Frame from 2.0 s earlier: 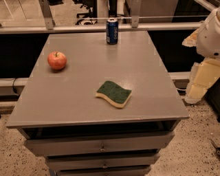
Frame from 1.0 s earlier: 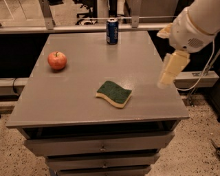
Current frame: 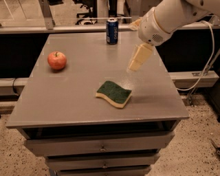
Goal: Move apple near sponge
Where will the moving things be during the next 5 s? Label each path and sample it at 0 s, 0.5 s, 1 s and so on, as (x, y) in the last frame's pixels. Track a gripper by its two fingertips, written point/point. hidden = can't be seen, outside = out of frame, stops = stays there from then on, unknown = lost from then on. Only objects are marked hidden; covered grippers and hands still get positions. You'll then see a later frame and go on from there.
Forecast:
red apple: (57, 61) (57, 61) (57, 61) (57, 61) (57, 61) (57, 61) (57, 61) (58, 58) (62, 51) (68, 46) (69, 47)
robot gripper with yellow fingers: (129, 71)/(130, 26) (109, 66)/(114, 27) (88, 63)/(96, 29) (69, 64)/(77, 32) (54, 68)/(62, 36) (49, 73)/(56, 45) (48, 72)/(55, 50) (52, 66)/(55, 50) (56, 59)/(59, 44) (62, 55)/(65, 38) (63, 56)/(66, 39)

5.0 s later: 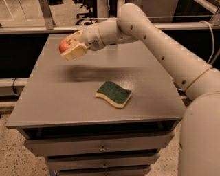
red apple: (69, 47) (81, 55) (104, 65) (121, 68) (130, 69) (129, 71) (127, 73) (131, 75) (133, 78) (132, 80) (131, 82)
robot gripper with yellow fingers: (63, 56)/(66, 39) (75, 66)/(78, 46) (97, 76)/(99, 54) (115, 79)/(115, 57) (125, 80)/(123, 58) (126, 81)/(121, 61) (127, 83)/(118, 64) (131, 85)/(121, 66) (134, 88)/(123, 70) (134, 91)/(122, 72) (134, 93)/(121, 75)

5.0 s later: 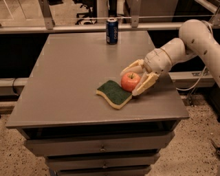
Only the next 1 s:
robot gripper with yellow fingers: (134, 93)/(121, 75) (147, 95)/(124, 60) (163, 85)/(136, 43)

